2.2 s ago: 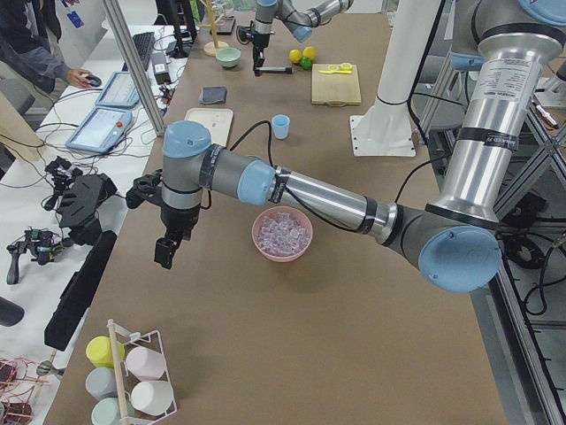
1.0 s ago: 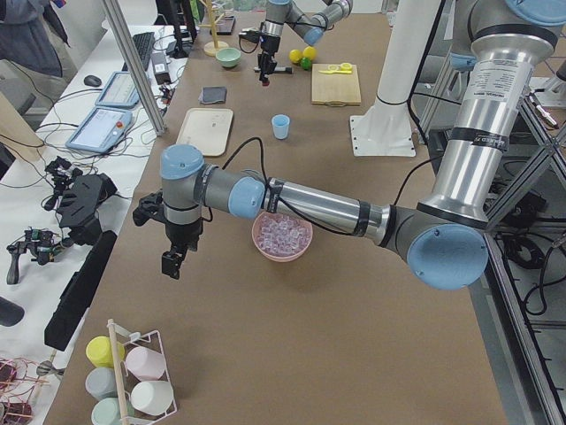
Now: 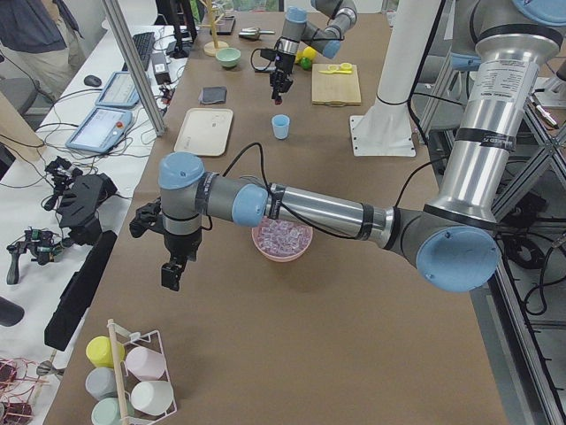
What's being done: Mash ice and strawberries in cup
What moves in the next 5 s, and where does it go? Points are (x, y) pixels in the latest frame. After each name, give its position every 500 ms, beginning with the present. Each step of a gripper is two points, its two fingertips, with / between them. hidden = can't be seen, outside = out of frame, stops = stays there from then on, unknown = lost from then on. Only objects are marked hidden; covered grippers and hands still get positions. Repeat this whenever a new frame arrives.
red strawberry: (278, 101) (279, 111) (280, 119) hidden hidden hidden hidden hidden hidden hidden hidden
robot's left gripper: (174, 289)/(191, 262) (174, 291)/(190, 264) (175, 294)/(191, 267) (177, 299)/(193, 271) (175, 299)/(192, 271) (171, 290)/(189, 263) (166, 279)/(185, 252) (166, 272)/(186, 247) (163, 268)/(183, 244) (161, 267)/(182, 244) (158, 263)/(180, 240)
robot's right gripper: (277, 104)/(274, 102) (279, 114)/(275, 112) (278, 120)/(275, 118) (283, 120)/(274, 115) (275, 110)/(265, 103) (255, 79)/(249, 74) (252, 54)/(250, 49) (256, 53)/(257, 46) (261, 64)/(262, 55) (264, 68)/(265, 58) (265, 70)/(267, 60)

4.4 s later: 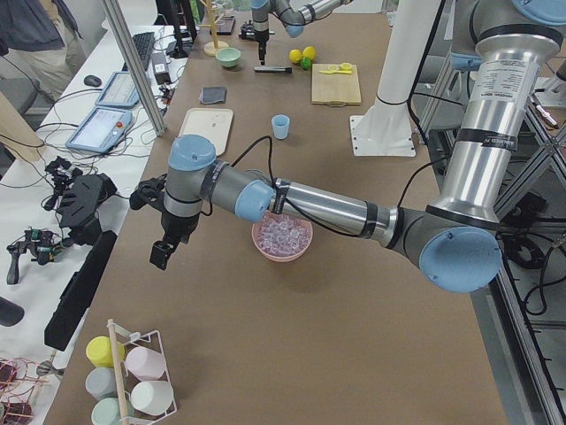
steel muddler with black tip: (273, 70) (273, 70) (273, 70) (273, 70) (273, 70) (272, 69) (267, 64) (264, 62) (262, 63) stops
robot's left gripper: (161, 268)/(183, 244) (159, 263)/(180, 241) (154, 259)/(177, 237) (153, 258)/(176, 236) (152, 258)/(175, 236) (153, 259)/(176, 237) (154, 258)/(176, 236) (158, 255)/(180, 234) (161, 256)/(182, 235) (176, 271)/(193, 246) (183, 288)/(196, 261)
robot's right gripper: (263, 68)/(265, 58) (265, 70)/(266, 60) (267, 73)/(268, 63) (268, 76)/(269, 67) (269, 77)/(269, 70) (269, 75)/(269, 72) (265, 71)/(265, 68) (258, 62)/(258, 60) (253, 56)/(253, 53) (252, 61)/(251, 59) (256, 68)/(253, 66)

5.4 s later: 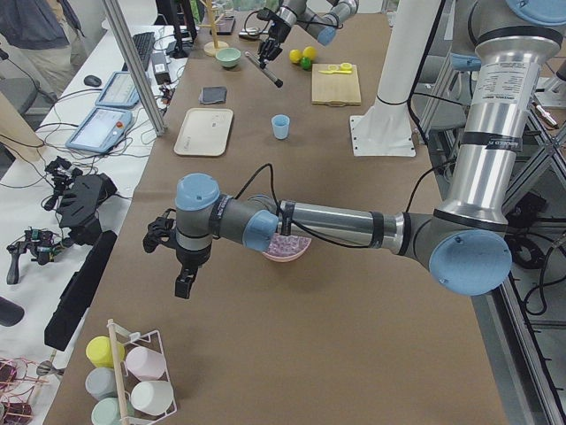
steel muddler with black tip: (264, 69) (275, 81) (284, 92) (279, 90) (275, 87) (270, 85) (272, 92) (275, 98) (277, 103) (279, 106) (280, 109)
robot's right gripper: (261, 71)/(258, 69) (277, 79)/(273, 79) (282, 91)/(278, 90) (275, 87)/(271, 86) (270, 82)/(266, 81) (268, 84)/(265, 82) (269, 91)/(266, 88) (271, 99)/(268, 96) (275, 104)/(273, 101) (275, 107)/(273, 104) (277, 109)/(274, 106)

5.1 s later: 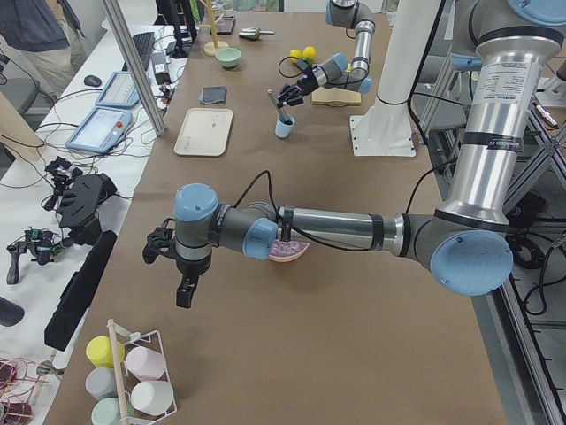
steel muddler with black tip: (280, 110) (274, 103) (274, 104) (274, 106) (274, 108) (274, 109) (272, 108) (267, 99) (261, 89) (251, 78) (241, 68)
robot's left gripper: (186, 306)/(198, 277) (186, 305)/(198, 276) (186, 306)/(198, 277) (186, 306)/(198, 277) (186, 306)/(198, 277) (185, 305)/(197, 276) (185, 305)/(197, 276) (184, 303)/(196, 274) (184, 298)/(195, 270) (182, 291)/(194, 263) (176, 279)/(190, 252)
robot's right gripper: (276, 108)/(274, 105) (270, 101)/(267, 98) (265, 97)/(262, 94) (269, 103)/(266, 100) (269, 107)/(267, 104) (269, 109)/(267, 106) (269, 110)/(267, 107) (263, 102)/(260, 99) (258, 88)/(255, 86) (245, 81)/(243, 79) (236, 70)/(234, 68)

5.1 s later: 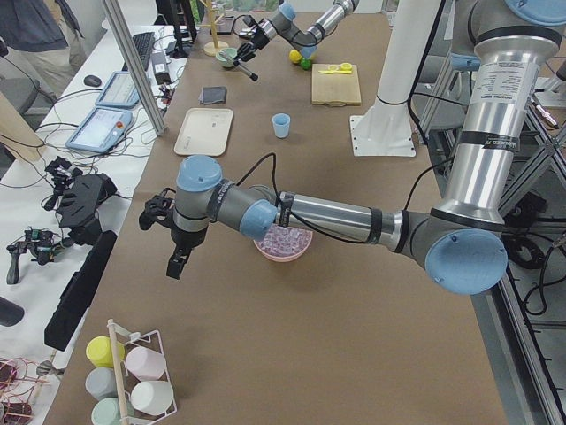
steel muddler with black tip: (239, 66) (245, 59) (253, 56) (267, 59) (271, 64) (274, 68) stops
robot's left gripper: (175, 277)/(189, 250) (174, 266)/(190, 241) (176, 259)/(192, 235) (178, 257)/(194, 233) (180, 258)/(197, 234) (182, 260)/(198, 236) (182, 261)/(198, 236) (177, 253)/(194, 229) (180, 242)/(195, 217) (174, 247)/(189, 220) (186, 264)/(198, 233)
robot's right gripper: (234, 67)/(233, 65) (233, 57)/(233, 55) (250, 60)/(250, 58) (263, 64)/(264, 62) (268, 70)/(268, 69) (270, 74)/(270, 72) (271, 72)/(271, 68) (262, 53)/(263, 49) (250, 31)/(251, 25) (246, 13)/(246, 6) (256, 6)/outside

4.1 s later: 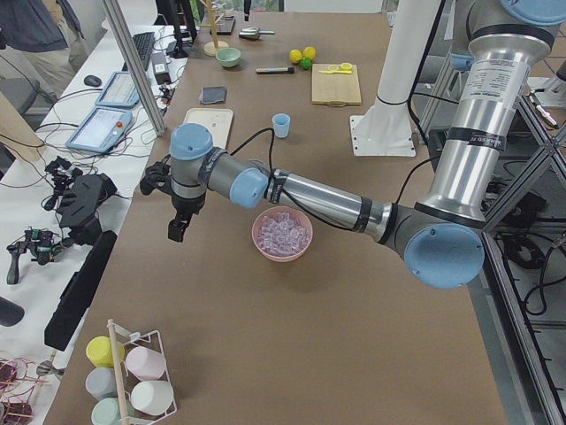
robot's left gripper: (179, 241)/(194, 216) (174, 252)/(188, 223) (194, 267)/(205, 235) (207, 284)/(214, 250) (185, 277)/(192, 244) (175, 279)/(183, 246) (183, 283)/(191, 252) (175, 301)/(185, 271) (171, 287)/(181, 257) (186, 275)/(195, 246) (187, 271)/(196, 243)
robot's right gripper: (247, 25)/(249, 19) (249, 10)/(248, 2) (257, 8)/outside (259, 15)/(257, 5) stops

